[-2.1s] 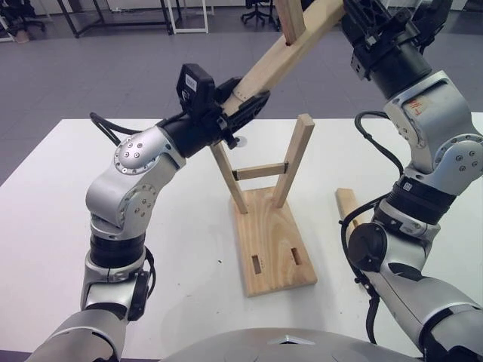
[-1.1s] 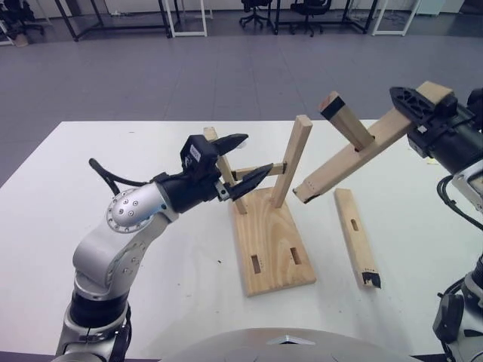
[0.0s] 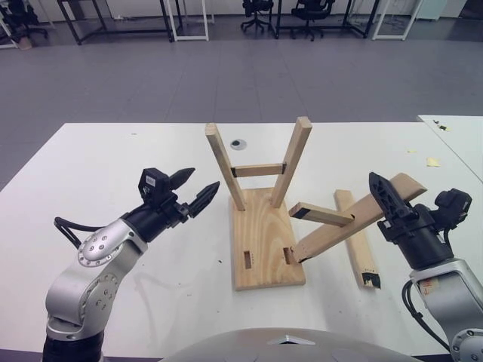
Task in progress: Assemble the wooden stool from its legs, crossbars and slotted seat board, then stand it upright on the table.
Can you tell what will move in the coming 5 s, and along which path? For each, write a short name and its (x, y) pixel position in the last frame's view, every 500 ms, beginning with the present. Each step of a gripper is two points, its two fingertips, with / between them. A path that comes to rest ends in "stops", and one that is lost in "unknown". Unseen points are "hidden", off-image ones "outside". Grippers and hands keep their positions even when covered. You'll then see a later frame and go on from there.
slotted wooden seat board: (265, 236) (267, 235) (278, 230) (282, 225) (284, 221) stops
wooden leg: (356, 219) (348, 221) (342, 213) (341, 205) (344, 198) stops
wooden crossbar: (322, 215) (313, 217) (301, 224) (300, 220) (304, 214) stops
wooden leg: (357, 237) (357, 237) (357, 237) (357, 237) (357, 237) (351, 199) (335, 105) (318, 11) (297, 28) (273, 50) (251, 48)
wooden leg: (226, 168) (228, 168) (236, 166) (238, 164) (239, 161) stops
wooden leg: (291, 163) (291, 162) (296, 156) (296, 151) (296, 147) stops
wooden crossbar: (258, 170) (260, 170) (267, 165) (268, 162) (269, 158) stops
left gripper: (195, 168)/(220, 182) (197, 172)/(222, 184) (199, 171)/(225, 182) (204, 169)/(230, 180) (202, 163)/(229, 174) (205, 134)/(233, 141) (219, 67)/(247, 71) (232, 0)/(260, 0) (224, 0)/(250, 0) (218, 0)/(243, 0) (193, 0)/(216, 0)
right gripper: (371, 172)/(389, 180) (361, 177)/(379, 182) (341, 175)/(354, 174) (336, 162)/(351, 159) (359, 143)/(384, 142) (372, 117)/(404, 116) (333, 72)/(366, 58) (295, 26)/(328, 0) (283, 52)/(312, 21) (272, 82)/(298, 50) (302, 89)/(332, 57)

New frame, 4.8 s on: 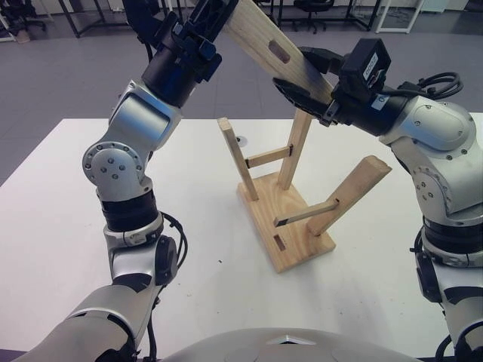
slotted wooden seat board: (285, 220) (283, 220) (273, 221) (262, 220) (256, 217) (251, 214) (258, 208) (274, 201) (282, 196) (284, 193) (280, 190)
wooden leg: (346, 197) (345, 196) (327, 206) (309, 211) (300, 209) (291, 206) (297, 200) (315, 192) (326, 186) (330, 181) (320, 178)
wooden crossbar: (306, 213) (305, 213) (284, 216) (265, 215) (256, 211) (247, 207) (256, 200) (277, 192) (288, 187) (290, 183) (283, 177)
wooden leg: (274, 48) (216, 48) (200, 128) (205, 184) (205, 190) (205, 195) (218, 191) (240, 181) (252, 176) (254, 173) (248, 165)
wooden leg: (239, 160) (237, 160) (233, 158) (228, 154) (225, 151) (222, 148) (232, 143) (251, 137) (259, 132) (260, 129) (262, 125)
wooden leg: (296, 144) (295, 145) (293, 149) (290, 152) (286, 150) (282, 149) (290, 146) (307, 141) (315, 136) (317, 131) (319, 131)
wooden crossbar: (269, 157) (267, 157) (263, 158) (259, 157) (255, 155) (251, 153) (261, 148) (279, 143) (287, 138) (289, 134) (290, 132)
left gripper: (219, 0)/(244, 0) (155, 0)/(173, 0) (157, 87)/(174, 86) (178, 149)/(195, 146) (181, 155)/(198, 153) (184, 162)/(200, 160) (200, 159)/(217, 157) (226, 151)/(242, 148) (227, 103)/(251, 103) (216, 53)/(250, 57) (228, 95)/(256, 98)
right gripper: (272, 78)/(299, 48) (346, 104)/(382, 70) (331, 190)/(353, 164) (299, 220)/(314, 199) (297, 187)/(320, 163) (294, 153)/(326, 127) (280, 152)/(313, 118) (258, 173)/(288, 129) (287, 118)/(326, 80) (333, 45)/(384, 22) (312, 95)/(352, 79)

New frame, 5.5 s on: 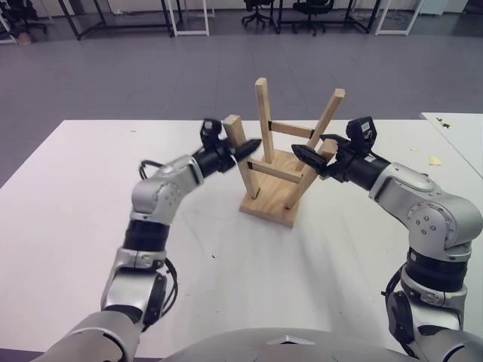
slotted wooden seat board: (276, 187) (275, 185) (272, 205) (271, 207) (270, 209) (269, 210) (270, 214) (269, 222) (269, 230) (272, 229) (274, 228)
wooden leg: (310, 175) (309, 172) (260, 204) (283, 201) (305, 198) (328, 195) (327, 198) (327, 210) (328, 224) (332, 215) (326, 180)
wooden crossbar: (275, 170) (273, 168) (239, 181) (262, 179) (286, 177) (309, 175) (310, 177) (311, 186) (312, 198) (315, 193) (310, 177)
wooden leg: (243, 157) (241, 155) (226, 158) (227, 173) (228, 187) (229, 201) (226, 201) (223, 208) (222, 217) (227, 208) (232, 176)
wooden leg: (265, 121) (264, 119) (288, 137) (294, 141) (299, 145) (304, 149) (306, 152) (308, 160) (311, 169) (313, 168) (306, 173)
wooden leg: (320, 130) (318, 127) (334, 170) (299, 164) (265, 158) (230, 152) (232, 153) (233, 158) (235, 164) (239, 163) (240, 170)
wooden crossbar: (291, 130) (290, 127) (307, 158) (282, 163) (257, 167) (232, 172) (232, 173) (231, 180) (232, 189) (236, 184) (240, 167)
left gripper: (240, 136)/(262, 140) (195, 66)/(222, 69) (143, 173)/(171, 176) (161, 186)/(187, 192) (179, 200)/(203, 208) (196, 213)/(218, 223) (196, 213)/(218, 224) (190, 218)/(211, 228) (185, 224)/(205, 235) (195, 227)/(215, 240) (191, 218)/(212, 234)
right gripper: (291, 146)/(319, 137) (340, 84)/(377, 75) (297, 55)/(352, 4) (305, 107)/(350, 66) (313, 160)/(348, 128) (321, 212)/(346, 191) (318, 221)/(340, 197) (321, 231)/(343, 208) (325, 242)/(351, 221) (328, 247)/(352, 225) (337, 238)/(358, 214)

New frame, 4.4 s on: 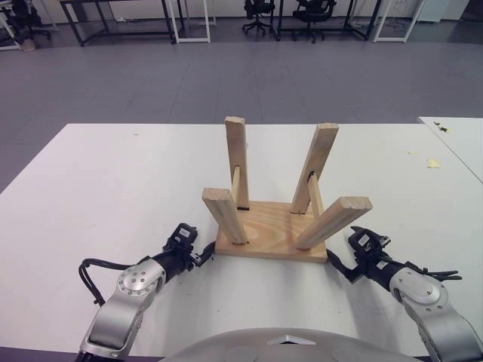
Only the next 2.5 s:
slotted wooden seat board: (272, 230) (274, 226) (272, 236) (272, 237) (271, 222) (273, 168)
wooden leg: (332, 223) (331, 182) (307, 175) (308, 175) (309, 160) (318, 173)
wooden crossbar: (315, 198) (314, 173) (297, 193) (297, 193) (299, 186) hidden
wooden leg: (226, 216) (232, 176) (229, 175) (229, 175) (228, 160) (218, 170)
wooden leg: (314, 169) (309, 164) (293, 207) (293, 207) (295, 202) hidden
wooden leg: (239, 164) (241, 160) (236, 208) (236, 208) (234, 202) hidden
wooden crossbar: (235, 188) (240, 167) hidden hidden hidden hidden
left gripper: (196, 229)/(216, 241) (192, 219)/(214, 233) (185, 214)/(205, 236) (206, 217)/(219, 243) (213, 211)/(219, 230) (198, 164)/(201, 165)
right gripper: (326, 249)/(350, 227) (336, 239)/(357, 216) (340, 235)/(361, 205) (322, 248)/(340, 219) (319, 236)/(330, 217) (346, 172)/(352, 172)

